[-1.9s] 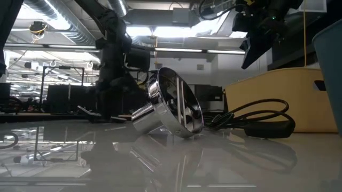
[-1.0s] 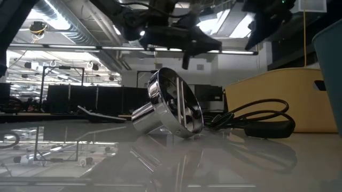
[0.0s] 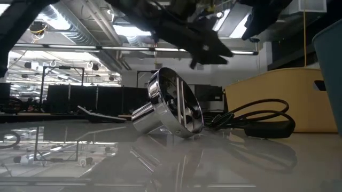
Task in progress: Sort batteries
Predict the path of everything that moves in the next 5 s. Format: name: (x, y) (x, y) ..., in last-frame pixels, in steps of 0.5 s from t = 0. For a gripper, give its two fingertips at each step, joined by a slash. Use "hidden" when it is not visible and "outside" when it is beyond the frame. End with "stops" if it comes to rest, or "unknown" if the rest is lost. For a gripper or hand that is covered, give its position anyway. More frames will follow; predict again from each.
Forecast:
chrome lamp fixture with black cord: (199, 109) (199, 109) (199, 109) (199, 109) (199, 109) (199, 109) (202, 110) (206, 110) (195, 109) (167, 107) (166, 108)
teal bin: (331, 72) (331, 72) (331, 72) (331, 72) (331, 72) (331, 72) (331, 72) (331, 72) (333, 60) (340, 31) hidden
robot's left gripper: (229, 62)/(233, 55) (174, 69)/(177, 64) (162, 88)/(164, 85) (156, 103)/(157, 99) (156, 105)/(157, 101) (155, 105)/(157, 101) (156, 105)/(157, 101) (156, 105)/(157, 101) (156, 104)/(157, 101) (166, 100)/(166, 96) (185, 90)/(184, 86)
robot's right gripper: (245, 39)/(245, 39) (223, 55)/(222, 56) (207, 90)/(206, 93) (205, 109)/(204, 110) (207, 114)/(206, 115) (210, 122)/(210, 123) (210, 122)/(210, 123) (204, 114)/(204, 114) (212, 88)/(212, 88) (222, 74)/(221, 74) (226, 73)/(220, 77)

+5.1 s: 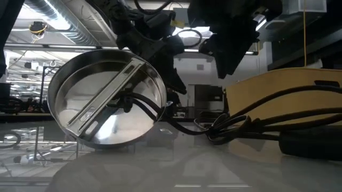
copper-topped battery: (206, 126) (206, 126) (206, 126) (206, 126) (206, 126) (211, 119) (234, 81) (252, 47) hidden hidden hidden
robot's left gripper: (186, 92)/(184, 89) (202, 105)/(204, 103) (200, 122)/(203, 121) (206, 127)/(209, 129) (204, 130)/(205, 131) (207, 124)/(207, 124) (232, 87)/(233, 86) (251, 43)/(252, 42) (260, 54)/(263, 52) (205, 50)/(207, 48) (149, 70)/(150, 69)
robot's right gripper: (228, 74)/(221, 78) (246, 56)/(240, 58) (251, 30)/(247, 31) (256, 13)/(253, 14) (263, 5)/(260, 7) (265, 5)/(262, 7) (272, 5)/(269, 6) (276, 0)/(274, 2) (277, 9)/(274, 9) (260, 7)/(262, 6) (254, 30)/(258, 30)

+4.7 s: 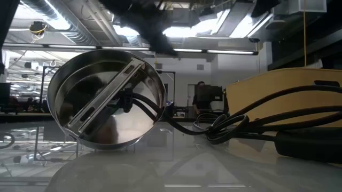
robot's left gripper: (180, 54)/(180, 53) (137, 75)/(139, 73) (131, 78)/(132, 77) (131, 78)/(132, 77) (131, 78)/(132, 77) (130, 78)/(132, 77) (130, 78)/(132, 77) (130, 75)/(131, 74) (118, 49)/(118, 47) (120, 10)/(119, 5) (148, 9)/(147, 5)
robot's right gripper: (256, 15)/(259, 15) (246, 39)/(251, 39) (224, 75)/(228, 76) (231, 88)/(234, 89) (238, 89)/(242, 90) (237, 88)/(240, 89) (241, 80)/(244, 83) (231, 70)/(234, 73) (233, 28)/(236, 31) outside (277, 11)/(275, 16)

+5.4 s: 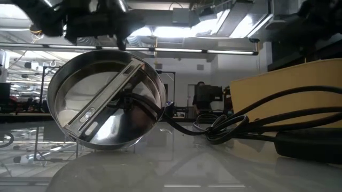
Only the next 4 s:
robot's left gripper: (146, 22)/(145, 18) (132, 40)/(131, 36) (126, 59)/(126, 56) (115, 92)/(115, 89) (81, 124)/(82, 122) (96, 75)/(96, 72) (94, 53)/(93, 50) stops
robot's right gripper: (286, 36)/(283, 42) (291, 37)/(290, 43) (276, 51)/(275, 57) (276, 76)/(277, 82) stops

